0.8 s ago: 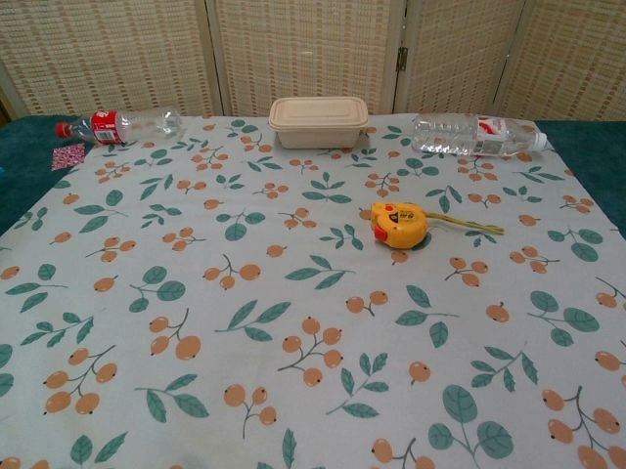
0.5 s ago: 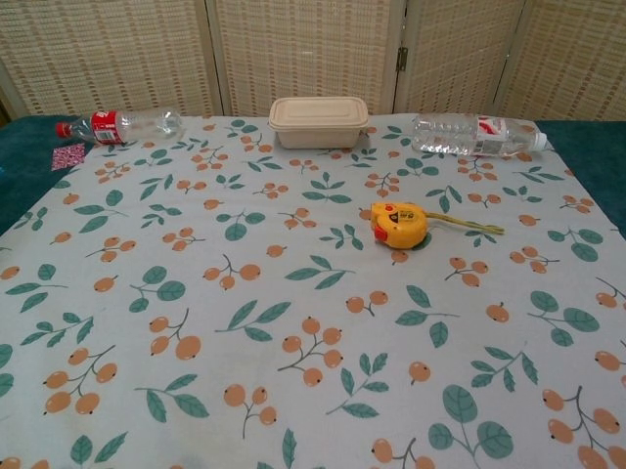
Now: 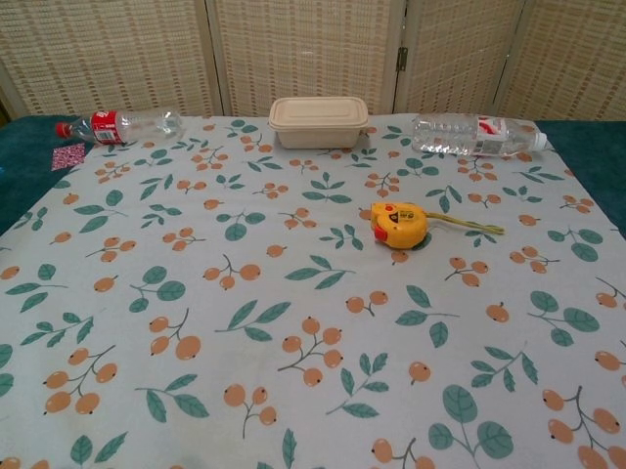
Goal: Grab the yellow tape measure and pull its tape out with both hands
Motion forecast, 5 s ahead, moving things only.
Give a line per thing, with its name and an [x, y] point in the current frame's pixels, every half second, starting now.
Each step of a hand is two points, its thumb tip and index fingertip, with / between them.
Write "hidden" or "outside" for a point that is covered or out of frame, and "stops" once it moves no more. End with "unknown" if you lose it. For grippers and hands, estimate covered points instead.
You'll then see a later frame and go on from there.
yellow tape measure: [399, 225] [399, 225] [399, 225] [399, 225] [399, 225] [396, 229] [396, 229] [396, 229] [371, 212] [343, 180] [307, 145]
right robot hand: outside outside [520, 217]/[474, 146] [443, 239]/[401, 180] [411, 246]/[377, 192] [422, 240]/[381, 183] [419, 245]/[384, 197] [416, 248]/[387, 209] [389, 235]/[365, 189] [360, 212]/[339, 155] [322, 186]/[305, 117]

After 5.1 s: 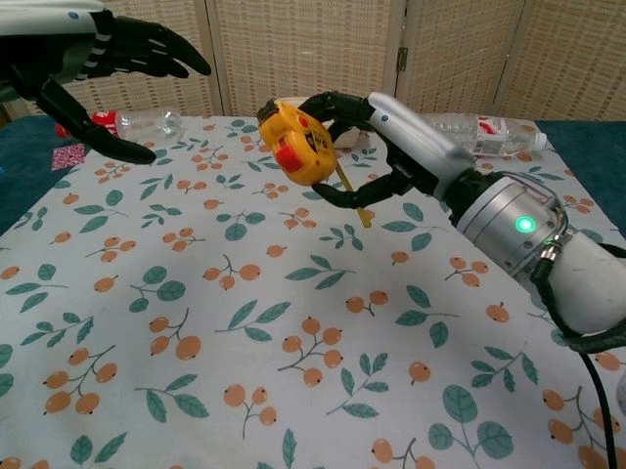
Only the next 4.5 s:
yellow tape measure: [299, 143] [289, 154] [291, 157] [293, 161] [298, 163] [301, 163] [301, 163] [311, 162] [349, 155] [403, 143]
left robot hand: [154, 157]/[208, 72] [213, 173]/[268, 91] [217, 182]/[265, 112] [222, 185]/[264, 125] [219, 183]/[247, 136] [220, 176]/[229, 143] [227, 158]/[226, 143] [213, 146]/[210, 138] [168, 135]/[165, 126] [119, 118]/[115, 110]
right robot hand: [314, 186]/[297, 114] [304, 196]/[287, 124] [306, 199]/[288, 127] [310, 201]/[289, 130] [316, 200]/[293, 132] [320, 199]/[296, 132] [320, 198]/[296, 133] [333, 196]/[308, 133] [376, 186]/[350, 125] [434, 174]/[408, 114]

